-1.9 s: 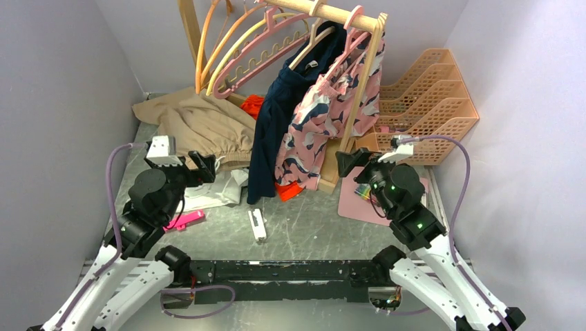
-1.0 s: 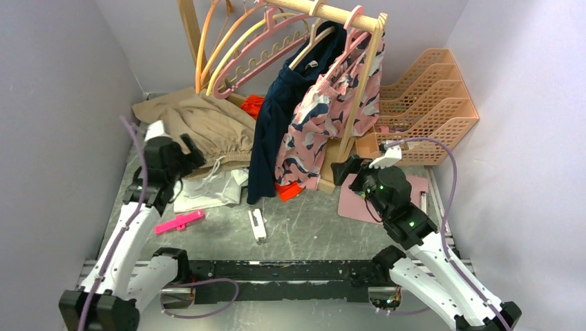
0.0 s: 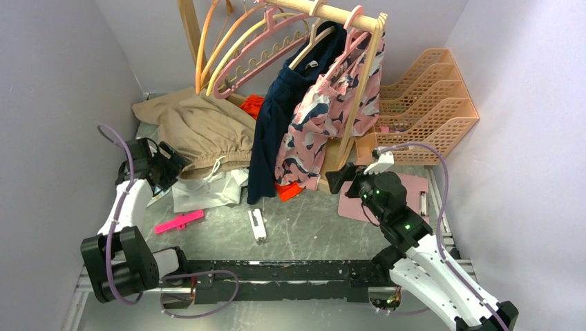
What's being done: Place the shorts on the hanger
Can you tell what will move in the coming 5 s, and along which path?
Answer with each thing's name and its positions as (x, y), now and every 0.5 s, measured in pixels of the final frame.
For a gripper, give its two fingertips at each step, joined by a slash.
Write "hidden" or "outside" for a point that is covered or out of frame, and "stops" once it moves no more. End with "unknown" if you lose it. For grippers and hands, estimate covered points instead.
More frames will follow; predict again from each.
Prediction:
beige drawstring shorts: (203, 130) (203, 130) (201, 133) (200, 150) (200, 168) (205, 170) (211, 172) (224, 172) (261, 176) (248, 194) (250, 200)
robot's left gripper: (177, 179)/(190, 163) (182, 172)/(183, 172) (158, 138)/(158, 138) (172, 121)/(172, 121) (199, 148)/(200, 148) (202, 152)/(202, 152) (203, 151)/(204, 153) (195, 149)/(213, 172) (212, 169)/(226, 184) (181, 152)/(206, 158) (185, 165)/(207, 163)
robot's right gripper: (327, 172)/(351, 172) (327, 167)/(350, 167) (309, 169)/(327, 156) (278, 165)/(290, 140) (235, 195)/(250, 163) (212, 173)/(232, 140) (208, 155)/(212, 149) (253, 141)/(253, 140) (289, 144)/(289, 144) (263, 214)/(263, 213) (277, 243)/(290, 221)

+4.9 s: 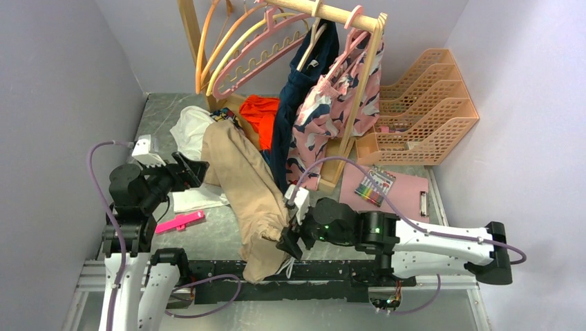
beige drawstring shorts: (250, 199) (251, 201) (262, 212) (262, 212) (271, 203) (269, 201) (259, 207) (259, 207) (259, 206) (269, 189) (271, 196)
robot's left gripper: (184, 165)/(207, 163) (187, 166)/(209, 164) (187, 167)/(209, 166) (189, 169)/(211, 167) (188, 168)/(210, 168) (173, 172)/(196, 165) stops
robot's right gripper: (277, 245)/(288, 222) (270, 240)/(283, 217) (278, 232)/(297, 215) (294, 238)/(307, 233) (287, 213)/(287, 213) (266, 211)/(267, 210) (285, 208)/(305, 197) (307, 226)/(324, 227) (315, 229)/(315, 229) (311, 159)/(311, 159) (303, 230)/(309, 216)

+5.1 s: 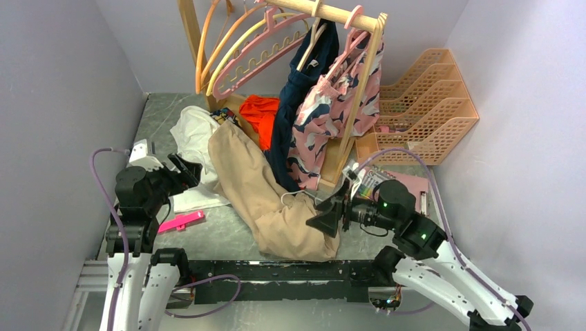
beige drawstring shorts: (270, 201) (270, 201) (270, 201) (270, 198) (277, 201) (304, 259) (301, 267) (302, 269) (303, 269) (295, 257) (270, 221)
robot's left gripper: (177, 172)/(200, 165) (177, 172)/(200, 165) (178, 172)/(200, 165) (176, 171)/(198, 164) (186, 138)/(208, 146) (213, 159)/(226, 185) (244, 193)/(252, 202) (263, 210)/(281, 218) (252, 216)/(271, 220) (256, 217)/(257, 217) (218, 151)/(219, 151)
robot's right gripper: (306, 220)/(315, 207) (300, 203)/(317, 200) (301, 198)/(315, 197) (304, 190)/(304, 190) (319, 196)/(319, 196) (321, 212)/(321, 212) (322, 213)/(322, 212) (327, 218)/(327, 218) (332, 215)/(332, 215) (332, 213)/(332, 213) (321, 186)/(321, 186)

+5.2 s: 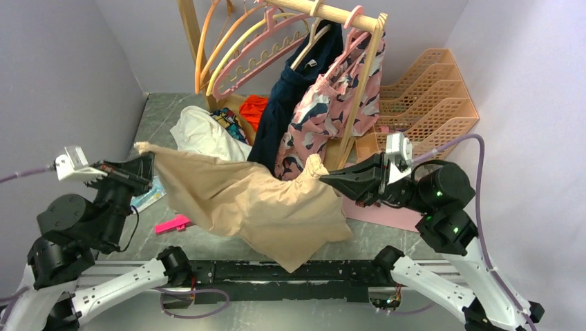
beige drawstring shorts: (257, 203) (255, 235) (263, 239) (266, 240) (266, 238) (266, 236) (266, 235) (270, 219) (275, 219) (278, 229) (278, 230)
robot's left gripper: (153, 151)/(154, 151) (194, 186)/(222, 181) (251, 207)/(272, 215) (262, 215)/(280, 224) (265, 196)/(266, 196) (226, 174)/(234, 180) (234, 187)/(252, 194) (229, 186)/(247, 192) (193, 160)/(213, 164) (218, 178)/(240, 182) (258, 200)/(279, 211)
robot's right gripper: (320, 173)/(320, 173) (326, 199)/(326, 199) (320, 202)/(340, 197) (314, 200)/(332, 197) (311, 198)/(324, 192) (304, 188)/(316, 177) (289, 228)/(302, 216) (290, 207)/(291, 207) (272, 226)/(274, 216) (279, 222)/(296, 202) (306, 207)/(326, 201)

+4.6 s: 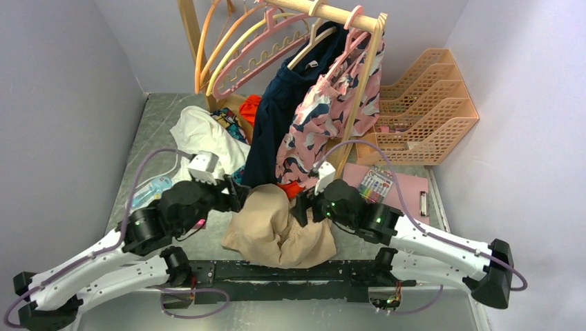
beige drawstring shorts: (278, 230) (278, 230) (278, 230) (278, 229) (277, 229) (277, 222) (256, 194) (269, 235) (269, 241) stops
robot's left gripper: (228, 182)/(250, 187) (262, 203)/(282, 216) (267, 206)/(267, 206) (252, 196)/(252, 196) (252, 197)/(252, 197) (245, 191)/(245, 191) (198, 147)/(210, 154) (224, 186)/(244, 190) (257, 207)/(276, 214) (266, 212)/(285, 218) (275, 217)/(280, 218)
robot's right gripper: (290, 210)/(309, 198) (307, 205)/(328, 200) (302, 208)/(322, 202) (291, 207)/(308, 198) (293, 216)/(310, 209) (298, 199)/(298, 199) (317, 156)/(317, 156) (314, 203)/(314, 203) (316, 212)/(316, 212) stops

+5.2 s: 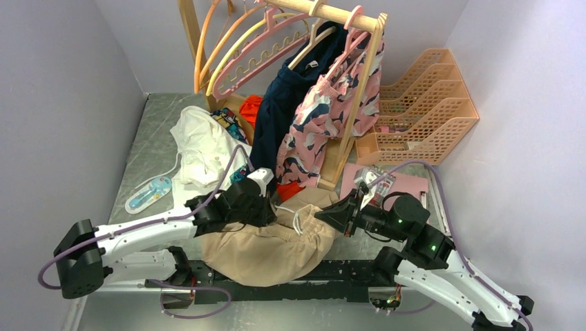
beige drawstring shorts: (268, 241) (263, 219) (261, 219) (263, 230) (263, 230) (263, 230) (263, 230) (265, 230) (265, 230) (263, 225) (265, 223)
robot's left gripper: (275, 217)/(275, 217) (244, 177)/(245, 177) (221, 176)/(221, 176) (222, 180)/(223, 180) (226, 179)/(227, 179) (226, 180)/(226, 180) (231, 177)/(231, 178) (236, 179)/(236, 179) (235, 180)/(236, 180) (233, 180)/(234, 180) (237, 187)/(238, 187)
robot's right gripper: (316, 212)/(316, 211) (311, 206)/(314, 202) (304, 212)/(315, 201) (279, 224)/(292, 211) (250, 257)/(269, 239) (261, 245)/(262, 243) (285, 199)/(287, 198) (261, 260)/(273, 241) (260, 253)/(264, 246) (276, 208)/(276, 208) (314, 207)/(314, 207)

